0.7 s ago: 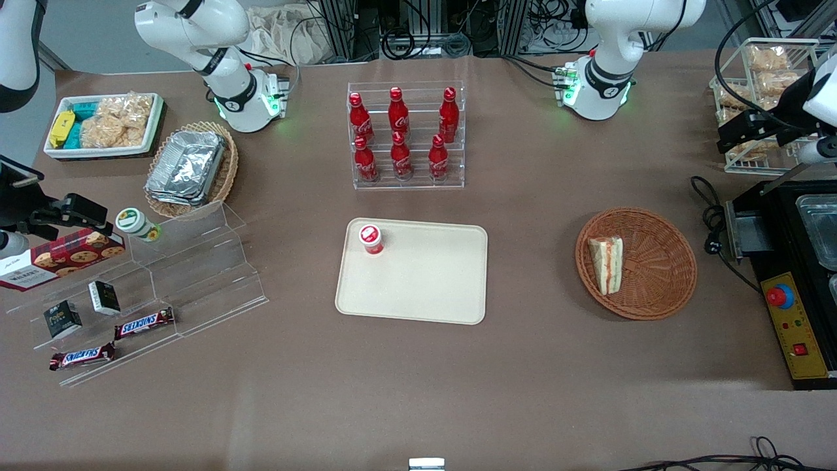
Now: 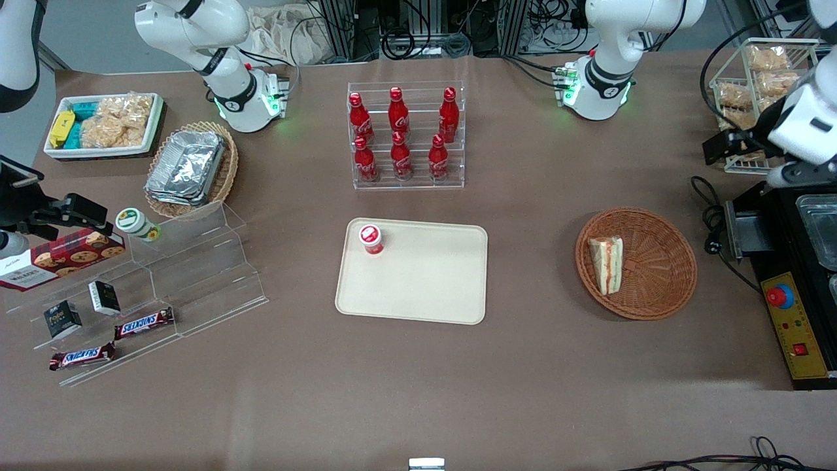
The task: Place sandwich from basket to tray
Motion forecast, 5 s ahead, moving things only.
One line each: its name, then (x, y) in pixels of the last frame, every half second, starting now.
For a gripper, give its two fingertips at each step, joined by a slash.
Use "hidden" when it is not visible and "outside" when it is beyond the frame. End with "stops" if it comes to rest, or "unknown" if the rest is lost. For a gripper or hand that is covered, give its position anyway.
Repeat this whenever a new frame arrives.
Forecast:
wrapped triangular sandwich: (605, 264) (605, 264) (605, 264) (605, 264) (609, 263) (621, 251) (636, 220) hidden hidden hidden (459, 277)
gripper: (709, 168)/(762, 161) (666, 224)/(711, 214) (609, 253)/(647, 244) (598, 261)/(633, 252) (604, 259)/(620, 254) (627, 244)/(634, 242) (635, 202)/(643, 199) (554, 178)/(562, 175) (495, 237)/(501, 234) (464, 263)/(469, 260) (455, 275)/(472, 266)

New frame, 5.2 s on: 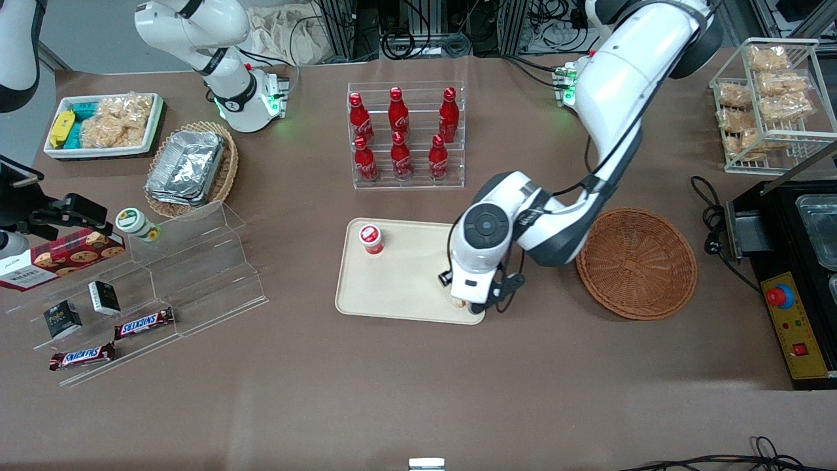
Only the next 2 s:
gripper: (457, 287)/(482, 270) (521, 289)/(555, 262) (591, 262)/(634, 241) (680, 224)/(732, 212) (704, 190)/(756, 180)

